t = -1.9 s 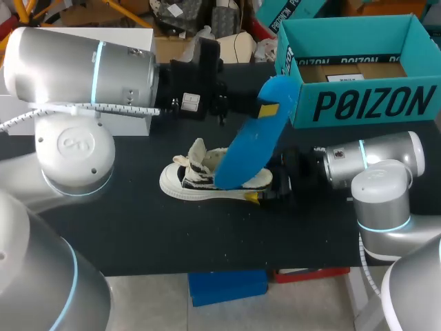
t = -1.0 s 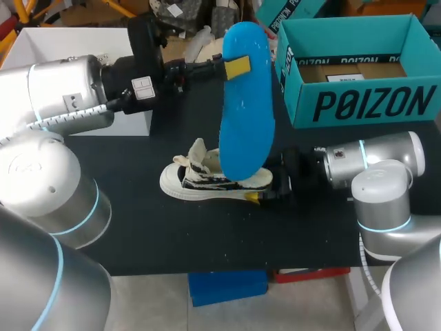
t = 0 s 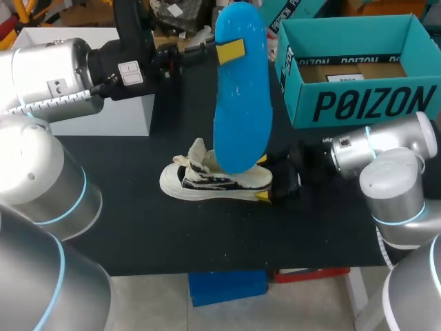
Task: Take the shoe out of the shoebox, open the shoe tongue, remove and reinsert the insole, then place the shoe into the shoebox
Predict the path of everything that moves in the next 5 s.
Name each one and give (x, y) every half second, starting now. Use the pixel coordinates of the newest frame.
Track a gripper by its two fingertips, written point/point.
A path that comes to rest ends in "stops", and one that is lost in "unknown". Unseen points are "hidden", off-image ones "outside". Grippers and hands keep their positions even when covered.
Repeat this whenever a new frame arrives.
robot's right gripper: (257, 196)/(256, 169) (266, 190)/(266, 164) (257, 188)/(256, 162) (252, 193)/(249, 166) (249, 194)/(247, 167) (247, 191)/(246, 163) (254, 188)/(252, 159) (257, 190)/(255, 161) (261, 190)/(258, 162) (265, 192)/(264, 163) (261, 178)/(259, 149)

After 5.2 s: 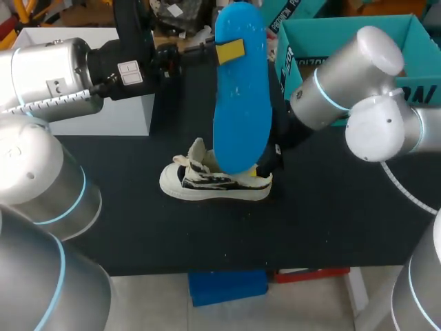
black and white sneaker: (216, 177) (216, 177) (216, 177) (216, 176) (217, 174) (221, 167) (231, 157) (240, 146) (240, 160) stops
robot's right gripper: (253, 176)/(250, 147) (235, 175)/(231, 147) (227, 175)/(224, 149) (222, 169)/(222, 161) (221, 166)/(221, 165) (228, 153)/(228, 153) (250, 140)/(250, 139) (252, 140)/(252, 140) (254, 155)/(254, 155) (250, 156)/(260, 155) (240, 135)/(271, 136)

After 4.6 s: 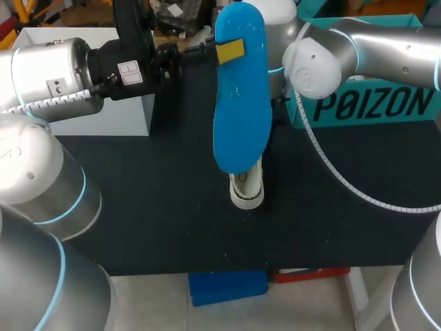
blue and white insole: (243, 91) (243, 91) (243, 91) (243, 91) (243, 91) (244, 92) (252, 98) (261, 110) (267, 123) (260, 154) (247, 168)
robot's left gripper: (243, 40)/(244, 41) (243, 40)/(244, 41) (243, 40)/(244, 41) (243, 40)/(244, 41) (243, 40)/(244, 41) (243, 40)/(244, 41) (260, 71)/(261, 75) (270, 94)/(271, 98) (281, 104)/(282, 108) (269, 166)/(268, 171) (259, 188)/(259, 191)
robot's right gripper: (245, 152)/(260, 152) (242, 134)/(273, 136) (250, 127)/(278, 135) (258, 115)/(279, 129) (269, 113)/(278, 131) (273, 110)/(281, 130) stops

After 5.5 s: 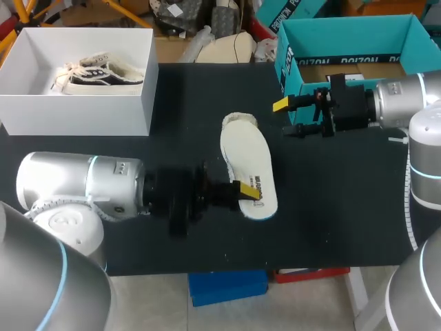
blue and white insole: (249, 170) (241, 171) (234, 161) (229, 150) (229, 150) (229, 150) (229, 154) stops
robot's left gripper: (261, 192)/(261, 195) (255, 202)/(255, 203) (244, 179)/(243, 181) (241, 176)/(241, 178) (241, 176)/(241, 178) (241, 176)/(241, 178) (241, 176)/(241, 178) (233, 168)/(230, 176) (208, 147)/(191, 162) (234, 146)/(207, 152) (235, 151)/(201, 149)
robot's right gripper: (273, 109)/(281, 130) (273, 109)/(281, 130) (273, 109)/(281, 130) (270, 112)/(277, 133) (250, 117)/(258, 140) (234, 133)/(238, 146) (234, 141)/(234, 142) stops

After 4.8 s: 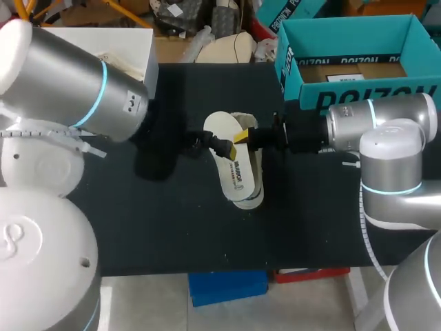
robot's left gripper: (236, 153)/(205, 153) (242, 149)/(203, 157) (257, 150)/(217, 165) (259, 135)/(218, 145) (248, 110)/(210, 118) (242, 97)/(205, 106) (250, 117)/(212, 125) (257, 149)/(217, 159) (241, 154)/(205, 170) (232, 157)/(202, 177) (221, 150)/(201, 175)

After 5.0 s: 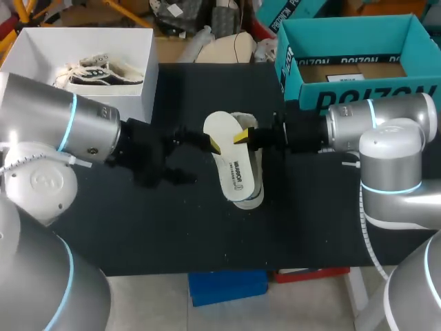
blue and white insole: (229, 155) (229, 155) (229, 155) (229, 155) (230, 156) (230, 162) (223, 180) (217, 189) (218, 197) (224, 200) (227, 202)
robot's left gripper: (221, 150)/(201, 175) (220, 154)/(209, 179) (215, 152)/(212, 176) (226, 148)/(228, 162) (239, 147)/(241, 154) (245, 154)/(245, 155) (237, 180)/(236, 182) (234, 178)/(233, 180) (230, 197)/(229, 199) (239, 207)/(237, 209) (244, 202)/(242, 204)
robot's right gripper: (234, 141)/(234, 142) (234, 141)/(234, 142) (234, 141)/(234, 142) (234, 141)/(234, 142) (234, 141)/(234, 142) (239, 135)/(241, 143) (256, 143)/(267, 164) (265, 146)/(276, 167) (279, 158)/(296, 177) (291, 167)/(309, 185) (291, 167)/(309, 185)

